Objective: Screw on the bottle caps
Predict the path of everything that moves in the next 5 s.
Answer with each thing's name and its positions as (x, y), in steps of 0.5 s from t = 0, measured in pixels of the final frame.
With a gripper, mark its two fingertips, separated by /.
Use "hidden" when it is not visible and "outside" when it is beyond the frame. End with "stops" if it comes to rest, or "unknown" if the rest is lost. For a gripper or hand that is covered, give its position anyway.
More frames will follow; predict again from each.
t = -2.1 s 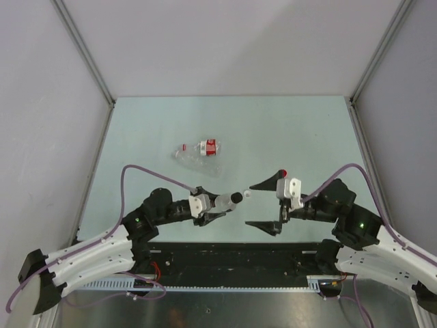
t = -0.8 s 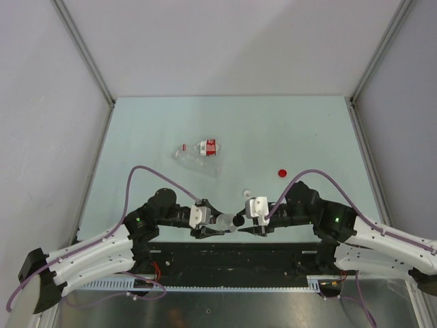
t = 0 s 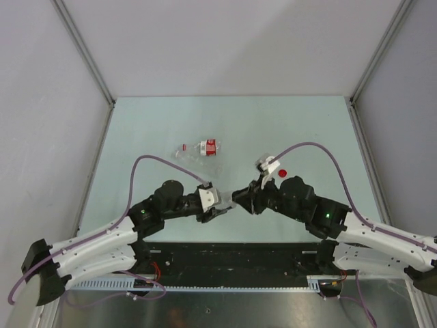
small clear bottle with dark label: (225, 201) (231, 181) (243, 167) (255, 156) (260, 157) (260, 162) stops
black bottle cap: (236, 197) (241, 171) (253, 154) (263, 140) hidden (261, 152) (262, 153) stops
robot's left gripper: (223, 197)/(227, 211) (223, 179)/(233, 189) (225, 174)/(238, 184) (217, 172)/(237, 190) (193, 178)/(215, 183) (187, 182)/(208, 181) (184, 182)/(204, 179) (199, 185)/(220, 184) (230, 191)/(246, 192) (237, 192)/(247, 192) (241, 192)/(248, 192)
robot's right gripper: (234, 197)/(238, 193) (240, 165)/(246, 167) (244, 156)/(249, 159) (275, 130)/(282, 132) (269, 135)/(276, 135) (261, 142)/(274, 142) (257, 141)/(281, 142) (280, 143)/(305, 148) (294, 170)/(317, 179) (293, 175)/(316, 184) (296, 176)/(319, 186)

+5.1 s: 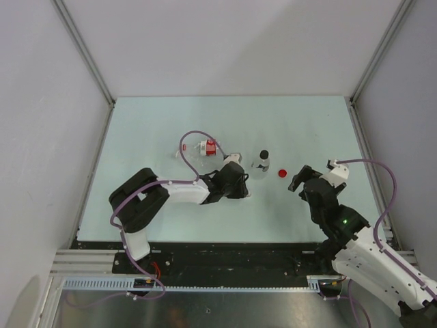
white bottle cap: (247, 194) (247, 194) (242, 191) (230, 188) (223, 196) (224, 196) (225, 195) (225, 195) (224, 196) (223, 196) (226, 191)
robot's left gripper: (242, 192)/(248, 192) (247, 192)/(247, 192) (239, 189)/(239, 189) (224, 187)/(224, 187) (221, 192)/(221, 192) (223, 193)/(223, 193) (223, 191)/(223, 191) (225, 193)/(225, 193) (221, 193)/(221, 193) stops
robot's right gripper: (296, 176)/(319, 187) (296, 178)/(319, 188) (283, 174)/(303, 182) (237, 175)/(241, 176) (225, 196)/(221, 192) (224, 196)/(223, 194) (227, 195)/(226, 193) (224, 196)/(223, 193) stops

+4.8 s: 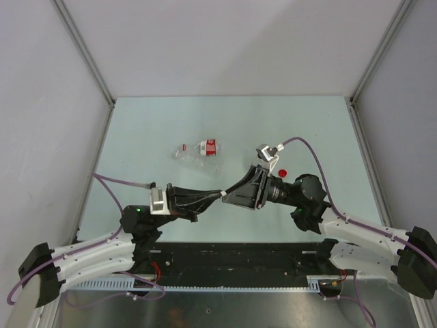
white bottle cap: (223, 195) (230, 187) (261, 171) (270, 174) (273, 173) (273, 174) (269, 178) (264, 182) (260, 187) (257, 198) (258, 199)
large clear unlabelled bottle: (198, 162) (198, 162) (198, 162) (198, 162) (198, 162) (198, 166) (209, 185) (220, 205) (229, 221) (230, 219) (231, 217)
robot's left gripper: (222, 192)/(222, 192) (216, 180)/(222, 200) (198, 163)/(217, 161) (190, 177)/(206, 163) (194, 174)/(206, 157) (196, 170)/(206, 156) (177, 174)/(187, 165) (215, 183)/(220, 197) (230, 218)/(224, 235) (232, 215)/(227, 231) (231, 214)/(228, 230)
robot's right gripper: (223, 197)/(220, 195) (228, 189)/(227, 187) (260, 171)/(263, 171) (269, 174)/(274, 174) (273, 173)/(277, 173) (273, 173)/(277, 173) (270, 175)/(275, 175) (264, 177)/(269, 174) (257, 190)/(260, 184) (256, 205)/(257, 198) (255, 203)/(257, 196)

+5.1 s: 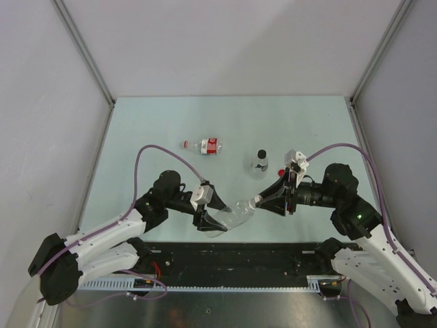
white bottle cap: (258, 199) (257, 200) (255, 200) (254, 200) (251, 197) (244, 177) (242, 165) (239, 155) (243, 187) (242, 209) (242, 210)
large clear unlabelled bottle: (231, 217) (231, 216) (231, 218) (231, 221) (231, 217) (231, 199) (232, 185) (231, 175) (233, 202) (232, 217) (231, 217)
robot's left gripper: (231, 213)/(228, 229) (232, 213)/(228, 229) (234, 216)/(230, 231) (235, 217)/(231, 232) (234, 212)/(231, 227) (229, 193)/(233, 208) (229, 180)/(236, 193) (227, 173)/(235, 186) (235, 200)/(235, 217) (236, 213)/(232, 230) (236, 213)/(231, 230)
robot's right gripper: (256, 203)/(257, 196) (255, 203)/(257, 196) (253, 204)/(254, 197) (252, 205)/(253, 198) (247, 201)/(248, 193) (240, 179)/(245, 175) (237, 178)/(247, 174) (237, 195)/(253, 179) (252, 215)/(259, 183) (243, 219)/(243, 192) (240, 221)/(239, 200)

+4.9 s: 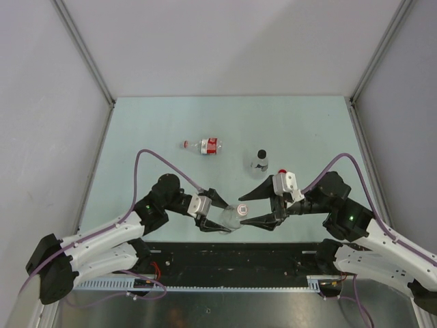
white bottle cap: (242, 210) (243, 210) (242, 203) (238, 176) (239, 168) (236, 165) (240, 192) (242, 206) (240, 202) (235, 175) (232, 155)
large clear unlabelled bottle: (231, 217) (231, 218) (231, 212) (227, 190) (226, 183) (225, 183) (228, 204) (228, 216) (226, 211) (225, 189) (224, 173)
robot's left gripper: (236, 213)/(232, 230) (236, 214)/(231, 231) (235, 208)/(232, 225) (224, 184)/(229, 198) (222, 176)/(230, 188) (223, 180)/(230, 193) (228, 201)/(230, 218) (230, 211)/(229, 227) (228, 208)/(228, 224) (219, 180)/(227, 193) (218, 170)/(228, 181)
robot's right gripper: (240, 221)/(239, 200) (240, 217)/(239, 204) (239, 209)/(239, 198) (234, 171)/(240, 168) (235, 165)/(248, 164) (242, 168)/(262, 155) (246, 222)/(246, 192) (241, 220)/(239, 201) (238, 210)/(238, 200) (231, 169)/(238, 168) (227, 170)/(244, 165)

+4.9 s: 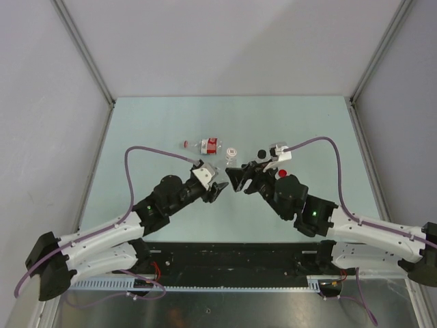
white bottle cap: (231, 152) (234, 179) (239, 213) (238, 221) (237, 219) (236, 212) (235, 181) (238, 168) (236, 179) (241, 219) (242, 228)
large clear unlabelled bottle: (225, 171) (223, 194) (223, 219) (222, 225) (222, 224) (221, 217) (221, 193) (224, 182) (223, 191) (225, 221) (225, 228)
robot's left gripper: (218, 170)/(228, 182) (222, 190)/(228, 204) (225, 215)/(224, 231) (225, 219)/(223, 236) (224, 221)/(222, 237) (224, 218)/(222, 234) (216, 188)/(223, 202) (217, 180)/(226, 192) (220, 188)/(227, 201) (227, 215)/(227, 232) (229, 222)/(226, 238)
robot's right gripper: (228, 168)/(242, 165) (241, 207)/(252, 179) (240, 231)/(239, 202) (240, 235)/(236, 211) (236, 230)/(234, 214) (235, 224)/(234, 214) (231, 180)/(237, 177) (237, 168)/(245, 168) (241, 195)/(257, 171) (245, 237)/(240, 210) (239, 239)/(234, 225)

